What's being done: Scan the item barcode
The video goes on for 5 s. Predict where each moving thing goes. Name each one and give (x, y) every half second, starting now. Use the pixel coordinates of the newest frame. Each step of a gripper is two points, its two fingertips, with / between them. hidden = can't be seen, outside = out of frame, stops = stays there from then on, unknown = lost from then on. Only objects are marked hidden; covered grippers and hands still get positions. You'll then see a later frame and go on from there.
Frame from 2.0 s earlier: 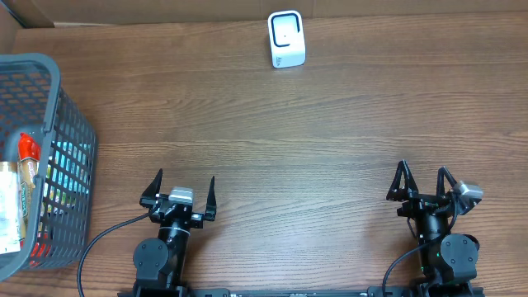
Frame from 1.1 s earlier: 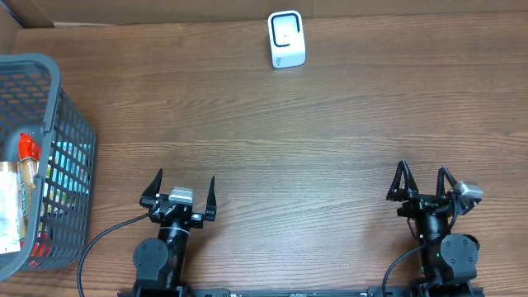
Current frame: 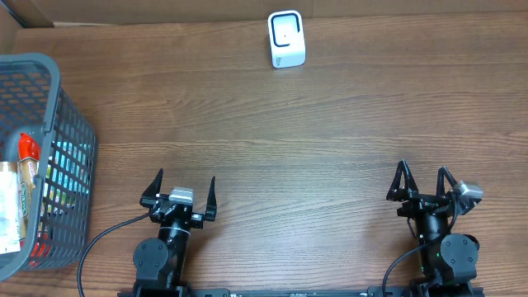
robot's left gripper: (165, 171)/(209, 178) (164, 170)/(209, 178) (163, 169)/(208, 176) (149, 157)/(200, 165) (137, 120)/(192, 129) (151, 98)/(201, 99) outside/(19, 100) outside outside/(29, 177) (0, 220)/(39, 191) (15, 184)/(49, 165)

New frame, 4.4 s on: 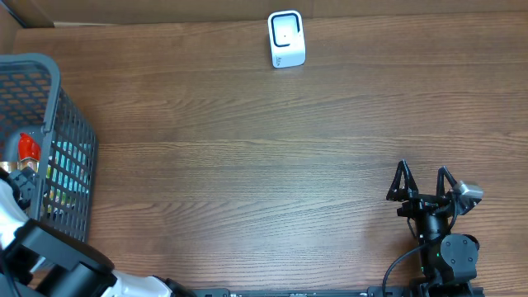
teal wipes packet: (64, 168) (66, 169) (67, 170) (73, 175) (71, 173) (32, 119) (117, 102) (210, 116) (254, 150) (273, 158) (277, 157)
green snack pouch: (56, 195) (57, 194) (57, 193) hidden hidden (65, 200) (65, 200) (65, 200) (65, 200) (65, 200) hidden
robot's left gripper: outside/(35, 193) (8, 194)/(44, 173) (36, 140)/(70, 129) (69, 157)/(94, 146) (89, 149)/(90, 149) (28, 88)/(29, 87) (112, 45)/(114, 44) (243, 91)/(245, 91) (267, 130)/(268, 129) (272, 137)/(294, 128) (213, 84)/(247, 76)

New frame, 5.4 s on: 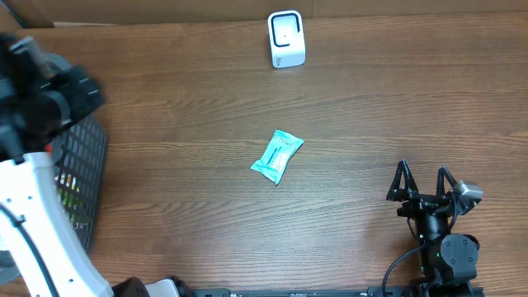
robot's left gripper: (56, 116)/(89, 90) (13, 187)/(32, 154) (23, 214)/(50, 187) (28, 209)/(53, 190) (41, 201)/(66, 184) (50, 198)/(69, 177) (55, 209)/(73, 182) (55, 209)/(73, 184) (42, 188)/(58, 160) (61, 201)/(76, 176) (55, 210)/(73, 184)

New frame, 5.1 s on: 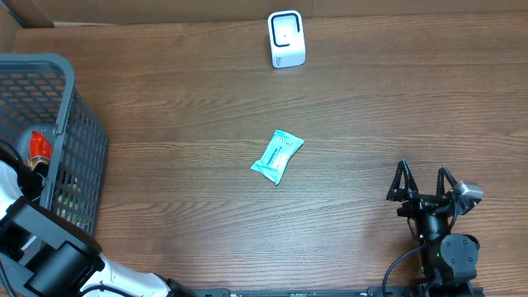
green snack pouch: (65, 200) (65, 200) (55, 191) (26, 164) (30, 79) (154, 72) (214, 131) (229, 156) (233, 162) stops
robot's left gripper: (52, 212)/(71, 185) (47, 218)/(67, 196) (64, 194)/(65, 193) (22, 157)/(22, 157) outside (169, 55)/(170, 55) (223, 126)/(223, 126) (225, 151)/(228, 151) (228, 124)/(244, 121) (94, 69)/(125, 56) outside

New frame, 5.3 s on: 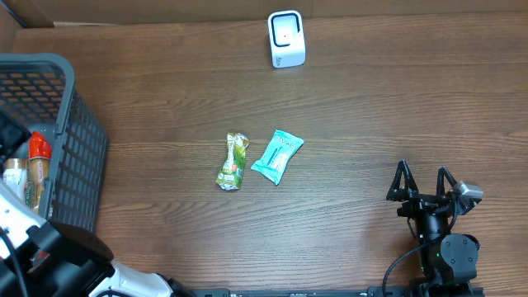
spaghetti pack with orange ends: (40, 196) (41, 196) (42, 196) (50, 193) (52, 185) (85, 136) (126, 78) (177, 123) (203, 159) (209, 164) (212, 164)
white tube with gold cap: (13, 205) hidden hidden hidden (22, 215) stops
robot's left gripper: (5, 158)/(27, 137) (5, 187)/(46, 163) (24, 200)/(54, 183) (34, 200)/(55, 189) (51, 185)/(53, 184) outside (117, 43)/(120, 43) (190, 119)/(192, 119) (205, 155)/(208, 155) (206, 143)/(225, 138) (117, 72)/(146, 62)

